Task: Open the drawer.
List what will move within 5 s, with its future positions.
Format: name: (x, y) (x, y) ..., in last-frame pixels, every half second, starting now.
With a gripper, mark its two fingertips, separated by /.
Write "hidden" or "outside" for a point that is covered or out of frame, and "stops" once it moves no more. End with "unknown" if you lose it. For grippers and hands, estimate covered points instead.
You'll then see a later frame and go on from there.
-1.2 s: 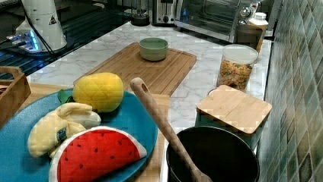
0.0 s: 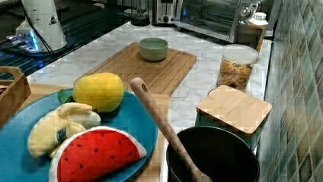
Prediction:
wooden drawer with black handle: hidden hidden hidden hidden hidden hidden hidden hidden hidden (92, 95) (95, 83)
black robot gripper: outside outside (132, 25)/(141, 18) (120, 41)/(133, 34) (112, 54)/(127, 47) (104, 66)/(121, 59) (96, 79)/(115, 72) (96, 88)/(112, 82) (99, 90)/(110, 84) (103, 80)/(111, 74) (114, 64)/(126, 57)

